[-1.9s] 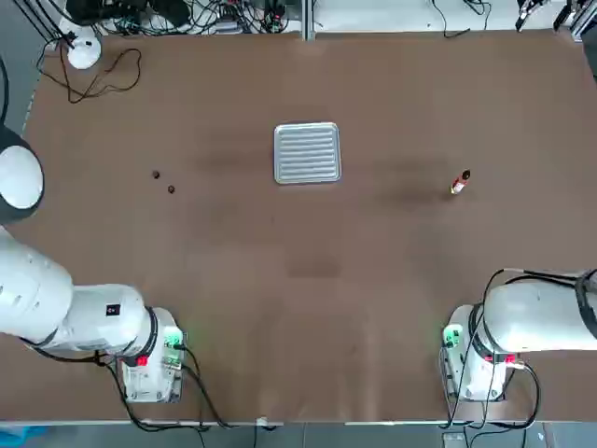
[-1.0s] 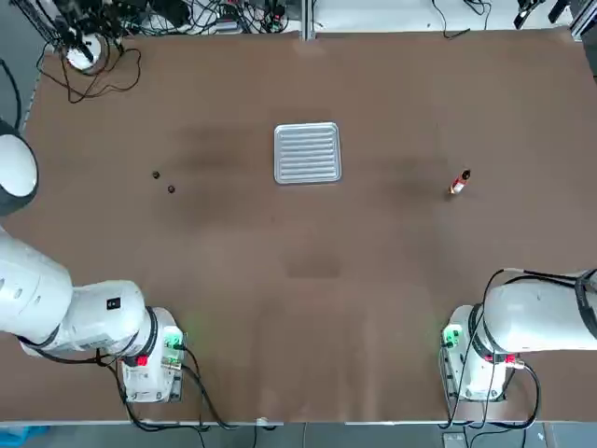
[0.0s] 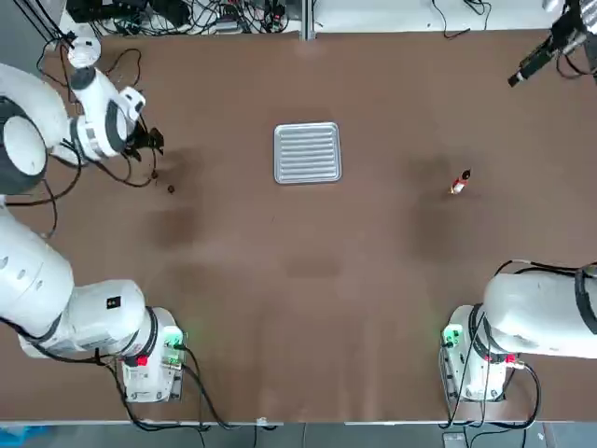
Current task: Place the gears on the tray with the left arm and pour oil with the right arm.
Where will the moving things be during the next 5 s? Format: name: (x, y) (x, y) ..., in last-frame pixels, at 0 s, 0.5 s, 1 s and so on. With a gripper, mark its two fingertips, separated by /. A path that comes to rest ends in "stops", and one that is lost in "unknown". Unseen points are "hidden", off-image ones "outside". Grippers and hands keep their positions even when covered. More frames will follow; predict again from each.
small black gear: (156, 175) (156, 175) (156, 175) (156, 175) (152, 165) (196, 122) (254, 130) (288, 136) (300, 148) (305, 154) (305, 154)
left gripper: (140, 160)/(162, 153) (152, 175)/(165, 167) (154, 177)/(164, 173) (153, 177)/(158, 174) (150, 167)/(155, 164) (193, 124)/(199, 121) (251, 131)/(257, 129) (285, 137)/(291, 135) (297, 150)/(303, 147) (294, 144)/(304, 140) (260, 125)/(276, 118)
right gripper: (510, 82)/(513, 83) (507, 90)/(505, 111) (493, 116)/(494, 142) (480, 138)/(486, 167) (479, 157)/(486, 187) (465, 174)/(477, 203) (463, 174)/(473, 202) (461, 174)/(468, 202) (456, 169)/(463, 197) (454, 166)/(459, 194) (453, 167)/(457, 193)

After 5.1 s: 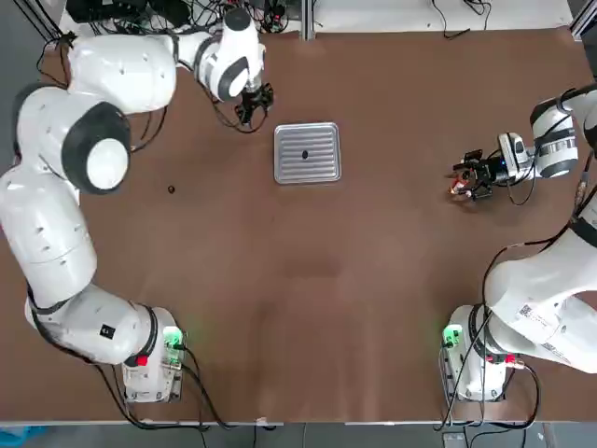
small black gear: (171, 189) (171, 189) (171, 189) (171, 189) (171, 189) (167, 189) (195, 148) (249, 119) (291, 126) (308, 150) (312, 160)
small oil bottle with red label: (460, 183) (460, 183) (460, 183) (460, 183) (460, 183) (460, 183) (460, 183) (457, 180) (452, 176) (443, 169) (435, 161)
left gripper: (250, 121)/(267, 114) (189, 155)/(209, 150) (160, 183)/(178, 178) (165, 194)/(178, 190) (166, 192)/(173, 189) (164, 190)/(170, 188) (192, 150)/(198, 147) (246, 121)/(252, 117) (288, 128)/(294, 125) (305, 151)/(311, 149) (308, 152)/(316, 149)
right gripper: (453, 167)/(457, 192) (452, 170)/(455, 192) (451, 176)/(454, 193) (450, 179)/(453, 193) (449, 182)/(452, 192) (448, 184)/(452, 192) (448, 185)/(452, 192) (447, 182)/(450, 190) (443, 176)/(445, 186) (435, 170)/(437, 179) (426, 163)/(429, 172)

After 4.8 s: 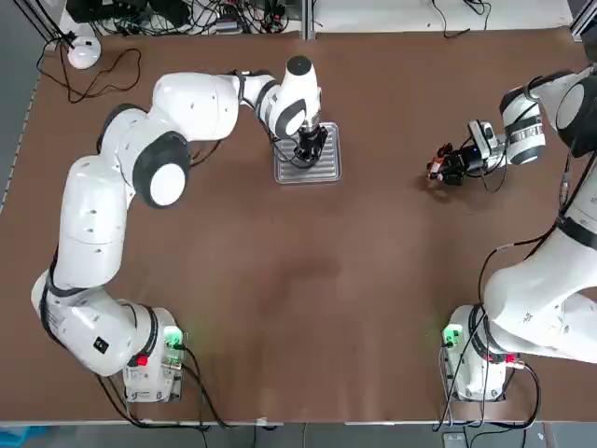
small oil bottle with red label: (437, 164) (432, 156) (424, 148) (396, 140) (371, 136) (353, 136) (330, 150) (317, 160) (308, 162) (305, 166) (305, 169)
left gripper: (310, 161)/(315, 159) (305, 139)/(317, 134) (244, 58)/(265, 49) outside outside outside outside outside outside outside outside
right gripper: (428, 166)/(431, 175) (424, 158)/(426, 167) (416, 151)/(419, 161) (389, 143)/(392, 153) (364, 140)/(366, 149) (346, 142)/(348, 151) (325, 158)/(325, 166) (313, 169)/(312, 176) (303, 172)/(302, 178) (301, 175)/(299, 181) (300, 175)/(298, 181)

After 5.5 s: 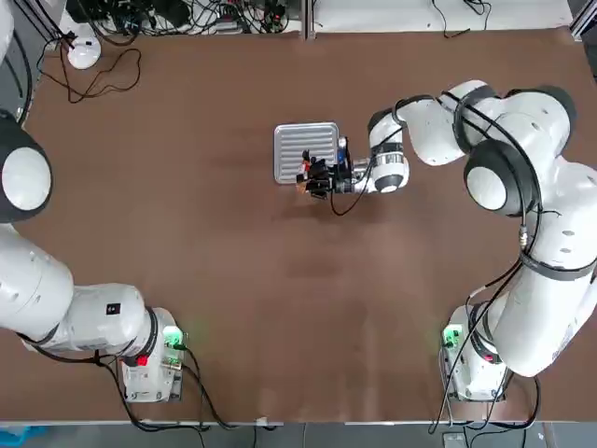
small oil bottle with red label: (304, 173) (301, 171) (300, 167) (301, 163) (313, 151) (324, 139) (330, 130) (339, 124) (354, 116) (368, 114) (392, 124)
right gripper: (300, 174)/(298, 180) (296, 168)/(299, 179) (293, 161)/(299, 175) (295, 156)/(301, 170) (308, 143)/(315, 158) (319, 137)/(324, 148) (324, 137)/(325, 144) (334, 134)/(333, 141) (351, 123)/(349, 131) (365, 118)/(364, 127) (387, 126)/(387, 136)

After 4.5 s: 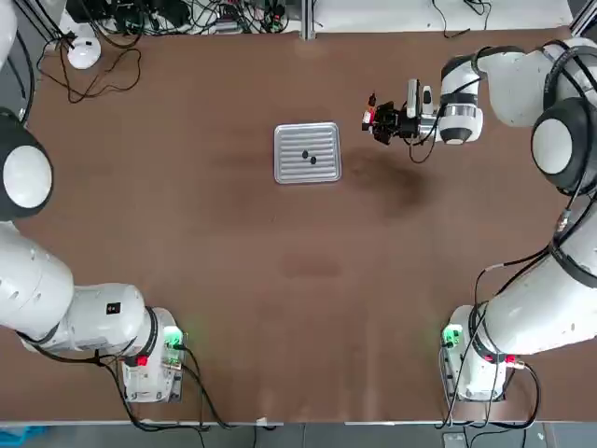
small oil bottle with red label: (368, 114) (392, 124) (415, 139) (435, 159) (448, 174) (451, 180) (454, 183) (456, 182) stops
right gripper: (365, 118)/(364, 127) (387, 126)/(387, 136) (409, 140)/(408, 150) (428, 160)/(428, 171) (440, 175)/(441, 186) (443, 181)/(444, 192) (446, 183)/(448, 194) (448, 182)/(450, 192) stops

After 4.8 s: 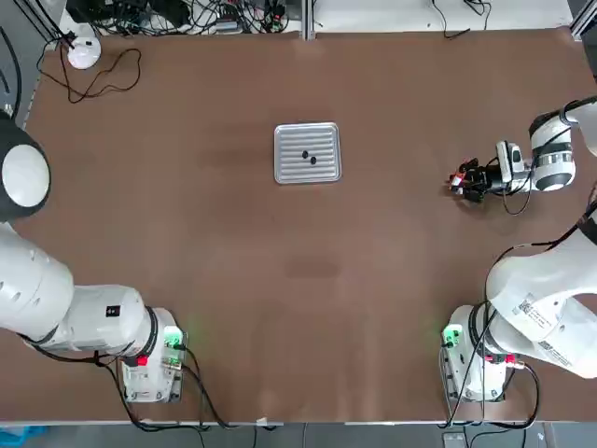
right gripper: (449, 180)/(451, 189) (449, 177)/(452, 190) (450, 175)/(453, 192) (451, 172)/(454, 194) (452, 169)/(455, 195) (453, 166)/(457, 194) (455, 161)/(459, 190) (459, 153)/(463, 182) (461, 146)/(464, 176) (462, 139)/(466, 170) (459, 126)/(466, 155)

